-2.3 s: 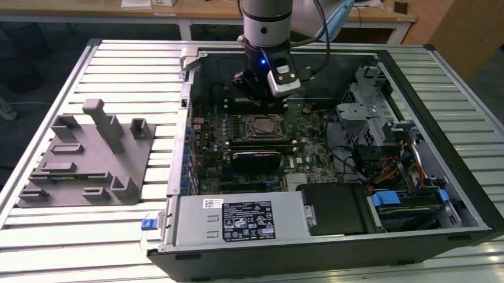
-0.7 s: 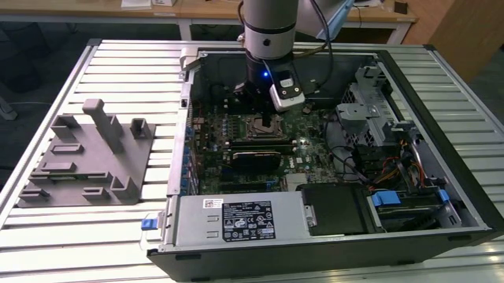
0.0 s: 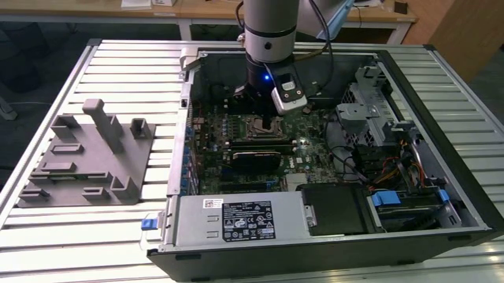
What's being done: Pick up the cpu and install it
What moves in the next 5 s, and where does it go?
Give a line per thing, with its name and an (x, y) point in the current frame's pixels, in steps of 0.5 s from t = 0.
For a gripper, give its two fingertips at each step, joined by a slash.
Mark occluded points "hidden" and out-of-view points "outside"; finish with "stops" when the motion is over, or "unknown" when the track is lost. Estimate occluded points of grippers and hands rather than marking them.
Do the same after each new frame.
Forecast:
gripper: (266, 126)/(266, 126) (266, 127)/(266, 127) (266, 127)/(266, 127) (265, 129)/(264, 129) (263, 131)/(263, 131) (262, 133)/(262, 133) (261, 134)/(261, 134) (258, 135)/(258, 135) (256, 136)/(255, 136) stops

